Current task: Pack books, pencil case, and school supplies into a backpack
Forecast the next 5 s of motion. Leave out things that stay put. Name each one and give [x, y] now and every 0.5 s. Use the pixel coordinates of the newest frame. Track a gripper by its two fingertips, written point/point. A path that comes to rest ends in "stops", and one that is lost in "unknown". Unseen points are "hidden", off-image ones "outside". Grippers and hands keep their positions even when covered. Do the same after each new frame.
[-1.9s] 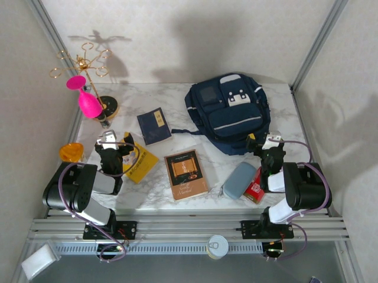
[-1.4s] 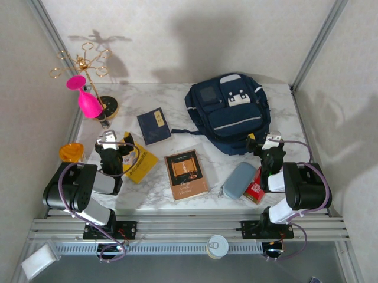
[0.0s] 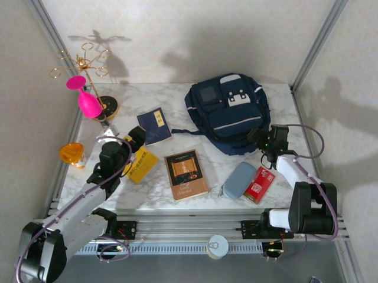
navy backpack: [229, 113] [221, 112] [210, 113] [206, 114] [206, 114] [210, 115] [219, 116] [217, 119] [212, 120] stops
left gripper: [117, 128]/[140, 127] [136, 125]/[158, 129] [149, 122]/[169, 129] [170, 124]/[189, 131] [188, 126]/[204, 133] [193, 120]/[206, 126] [190, 106]/[199, 110] [192, 119]/[204, 130] [213, 145]/[223, 158] [221, 141]/[231, 148] [223, 141]/[227, 144]
right gripper: [248, 134]/[256, 144] [228, 136]/[235, 143] [199, 139]/[204, 145] [220, 124]/[223, 132] [232, 111]/[236, 119] [237, 117]/[240, 122] [238, 128]/[241, 132] [233, 132]/[236, 135] [229, 131]/[232, 134] stops

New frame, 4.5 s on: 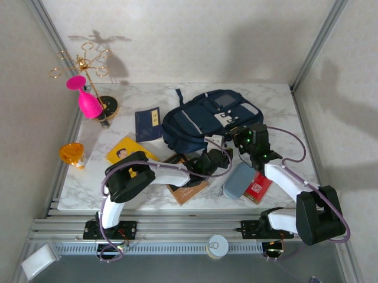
navy backpack: [211, 120] [211, 120] [212, 121] [212, 121] [211, 121] [211, 121] [213, 122] [217, 121] [220, 120] stops
left gripper: [221, 141]/[231, 148] [223, 141]/[227, 144] [224, 140]/[227, 143] [216, 147]/[221, 150] [217, 140]/[227, 144] [224, 139]/[227, 142] [223, 141]/[226, 145] [219, 147]/[223, 150] [218, 150]/[222, 153] [220, 149]/[223, 152] [221, 148]/[224, 152]
right gripper: [229, 130]/[231, 134] [229, 131]/[232, 134] [230, 131]/[232, 134] [230, 131]/[232, 134] [230, 130]/[233, 133] [230, 130]/[233, 133] [233, 130]/[236, 133] [241, 126]/[244, 130] [249, 121]/[253, 127] [247, 121]/[253, 131] [233, 131]/[239, 142]

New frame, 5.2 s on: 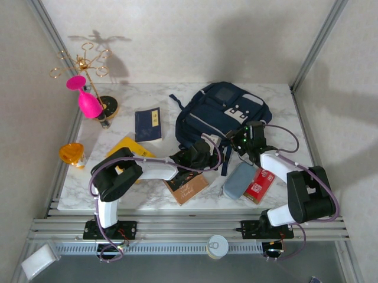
navy backpack: [221, 117] [225, 115] [230, 113] [228, 113] stops
left gripper: [221, 148]/[224, 152] [220, 145]/[224, 152] [219, 143]/[224, 152] [225, 139]/[229, 146] [223, 137]/[226, 144] [218, 137]/[222, 147] [224, 134]/[229, 143] [230, 134]/[232, 141] [231, 134]/[233, 139] [225, 136]/[226, 140] [213, 139]/[214, 142]
right gripper: [227, 136]/[233, 146] [232, 131]/[237, 138] [237, 126]/[240, 130] [234, 127]/[237, 131] [233, 127]/[236, 131] [233, 127]/[236, 131] [232, 126]/[235, 130] stops

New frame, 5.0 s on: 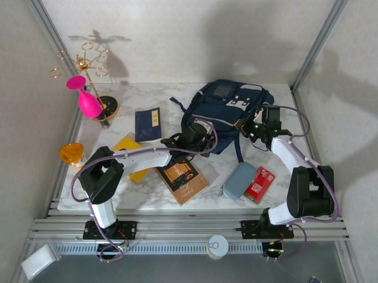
navy backpack: [225, 114] [225, 114] [225, 114] [228, 113] [231, 112] [233, 112] [234, 114] [232, 117] stops
left gripper: [213, 139]/[214, 142] [213, 139]/[215, 142] [214, 139]/[215, 142] [210, 139]/[211, 142] [205, 139]/[206, 143] [216, 133]/[217, 137] [220, 129]/[222, 133] [216, 136]/[217, 141] [220, 137]/[221, 144] [227, 133]/[228, 145] [223, 136]/[223, 147]
right gripper: [234, 124]/[237, 128] [231, 125]/[238, 136] [221, 133]/[233, 151] [228, 132]/[237, 144] [236, 131]/[241, 136] [232, 129]/[234, 135] [228, 129]/[229, 133] [227, 140]/[230, 145] [227, 145]/[231, 150] stops

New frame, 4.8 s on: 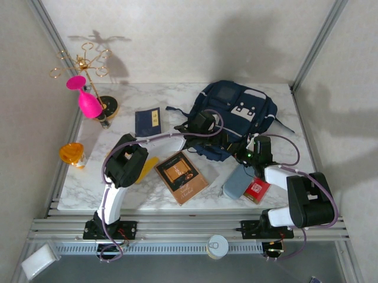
left gripper: [228, 135]/[228, 146] [215, 138]/[216, 149] [209, 140]/[211, 149] [206, 141]/[207, 148] [202, 143]/[203, 149] [197, 145]/[199, 151] [196, 145]/[198, 150] [205, 144]/[205, 150] [215, 144]/[215, 150] [220, 145]/[219, 151] [224, 146]/[223, 151]
right gripper: [227, 148]/[231, 153] [229, 146]/[236, 153] [222, 140]/[230, 148] [212, 133]/[221, 143] [204, 131]/[214, 141] [208, 128]/[218, 138] [200, 130]/[213, 138] [208, 138]/[219, 146] [220, 146]/[230, 156] [226, 147]/[234, 157] [231, 147]/[236, 156]

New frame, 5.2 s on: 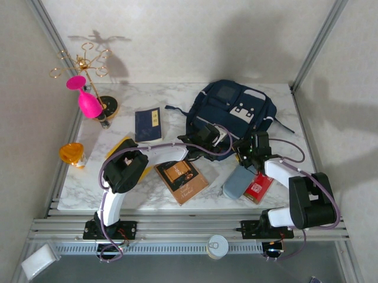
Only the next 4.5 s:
navy backpack: [229, 118] [232, 117] [235, 116] [236, 116] [236, 116] [236, 116] [236, 116] [237, 115] [209, 112] [208, 117]
left gripper: [226, 147]/[224, 151] [222, 146]/[220, 150] [218, 144]/[217, 148] [224, 144]/[222, 149] [232, 143]/[230, 149] [234, 142]/[232, 147] [234, 141]/[232, 146] [223, 142]/[221, 146] [198, 145]/[197, 149] [203, 147]/[201, 151]
right gripper: [233, 146]/[237, 156] [241, 140]/[246, 150] [249, 133]/[255, 143] [245, 134]/[253, 147] [238, 138]/[245, 152] [238, 139]/[244, 151] [239, 140]/[244, 150] [242, 140]/[245, 146] [224, 128]/[226, 133] [229, 127]/[238, 136]

